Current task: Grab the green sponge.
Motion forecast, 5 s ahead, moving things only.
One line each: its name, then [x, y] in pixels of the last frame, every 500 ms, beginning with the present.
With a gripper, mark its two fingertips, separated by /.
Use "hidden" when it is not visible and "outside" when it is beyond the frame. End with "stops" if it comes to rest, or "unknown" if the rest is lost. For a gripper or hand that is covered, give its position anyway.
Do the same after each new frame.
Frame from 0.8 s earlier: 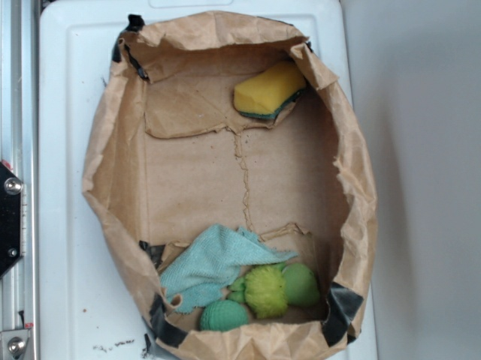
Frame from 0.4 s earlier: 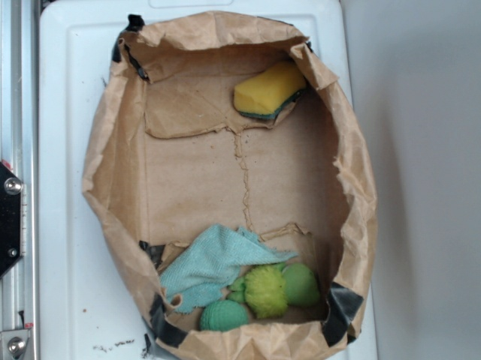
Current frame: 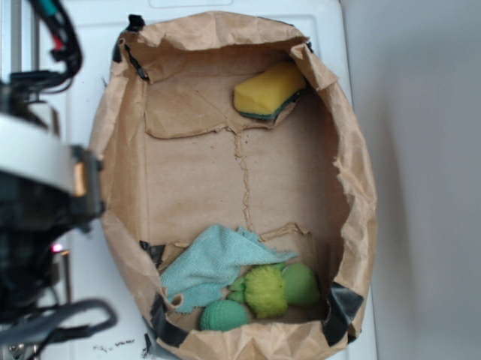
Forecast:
yellow and green sponge: [269, 90] [269, 90] hidden [269, 90] [269, 90] [269, 90] [271, 91] hidden hidden hidden [204, 170]
black robot gripper: [49, 259]/[49, 173] [153, 187]/[148, 101] [240, 146]/[231, 64] [259, 135]/[247, 60] [265, 128]/[251, 60] [268, 123]/[255, 63] [269, 112]/[260, 73] [263, 107]/[256, 79] [242, 123]/[236, 94] [215, 162]/[210, 129] [197, 192]/[193, 156]

